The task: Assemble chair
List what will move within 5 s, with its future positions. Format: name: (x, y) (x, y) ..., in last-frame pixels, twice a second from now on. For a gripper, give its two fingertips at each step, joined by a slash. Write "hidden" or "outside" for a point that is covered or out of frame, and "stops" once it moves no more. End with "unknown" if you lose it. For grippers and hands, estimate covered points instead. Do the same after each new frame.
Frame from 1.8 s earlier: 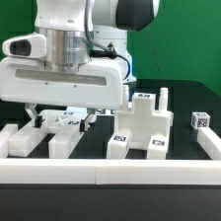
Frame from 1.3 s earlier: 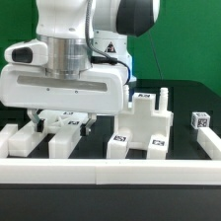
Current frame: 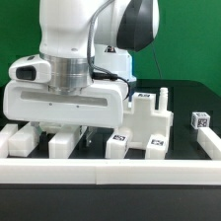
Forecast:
white chair back: (51, 129) (46, 129) (47, 129) (44, 108) (53, 82) (64, 72) (87, 69) (111, 68) (126, 69) (139, 74) (142, 74)
gripper: (45, 142)/(80, 145) (54, 143)/(70, 144) (55, 143)/(71, 144) (53, 126)/(69, 127) (63, 92)/(80, 92) (77, 81)/(95, 81) (99, 80)/(116, 81) (130, 79)/(147, 80) (139, 82)/(156, 84) (149, 84)/(166, 86) (153, 85)/(170, 87)

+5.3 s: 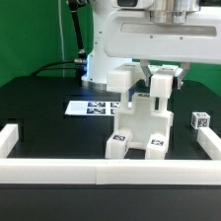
white chair back: (144, 75) (144, 76) (144, 79) (142, 84) (141, 87) (140, 92) (138, 95) (135, 97) stops
white chair seat with legs: (139, 127) (140, 127) (140, 126) (139, 125) (138, 125) (137, 124) (134, 124) (131, 125) (131, 124) (131, 121) (131, 120)
gripper: (155, 86)/(172, 88) (155, 87)/(172, 89) (154, 91)/(172, 92) (153, 96)/(169, 98) (152, 99)/(169, 101) (151, 104)/(168, 106) (146, 109)/(163, 111) (144, 110)/(161, 112) (139, 109)/(167, 112) (134, 108)/(172, 113) (133, 103)/(171, 107)

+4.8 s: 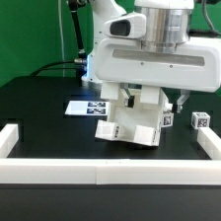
white chair back: (136, 98) (136, 98) (136, 98) (136, 98) (136, 98) (136, 99) (135, 100) (135, 102) (135, 105) stops
white chair seat with legs: (131, 120) (131, 120) (131, 120) (131, 120) (130, 120) (128, 123) (126, 126) (125, 128) (125, 131) stops
gripper: (133, 106)/(171, 111) (131, 105)/(169, 110) (132, 92)/(171, 95) (129, 81)/(167, 84) (122, 83)/(159, 87) (116, 85)/(153, 89) (111, 94)/(149, 99) (110, 97)/(148, 101) (108, 100)/(148, 104) (106, 101)/(147, 106) (115, 89)/(157, 92)

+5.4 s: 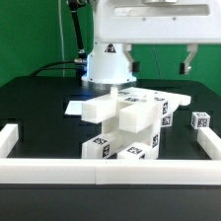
gripper: (137, 73)/(177, 74) (153, 69)/(192, 70) (171, 71)/(207, 72) (180, 76)/(215, 76) (190, 82)/outside (193, 87)/outside (195, 96)/outside (192, 103)/outside (190, 110)/outside (189, 114)/(219, 118) (189, 117)/(219, 121)

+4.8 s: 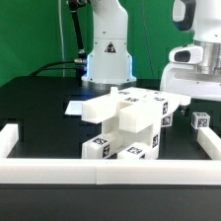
white cube nut with markers: (201, 121) (201, 121) (201, 121) (200, 113) (197, 96) (192, 77) (186, 69) (178, 67) (168, 72) (161, 76) (155, 81)
gripper: (190, 116)/(219, 120) (188, 118)/(218, 123) (196, 120)/(209, 121) (193, 118)/(206, 119) (194, 88)/(207, 89) (183, 69)/(198, 69) (177, 70)/(193, 70) (170, 68)/(186, 67) (160, 72)/(177, 72) (150, 72)/(168, 71) (145, 79)/(163, 78)

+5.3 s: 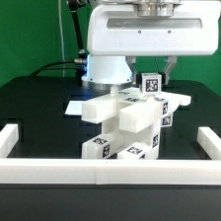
white cube nut with markers: (151, 84) (151, 84) (151, 86) (151, 89) stops
gripper: (141, 83)/(158, 83) (141, 83)/(158, 83) (141, 85)/(158, 85) (140, 88)/(157, 88) (140, 88)/(157, 88) (140, 88)/(157, 88) (140, 88)/(157, 88) (141, 87)/(158, 89) (143, 87)/(158, 90) (146, 87)/(158, 90) (149, 86)/(158, 90)

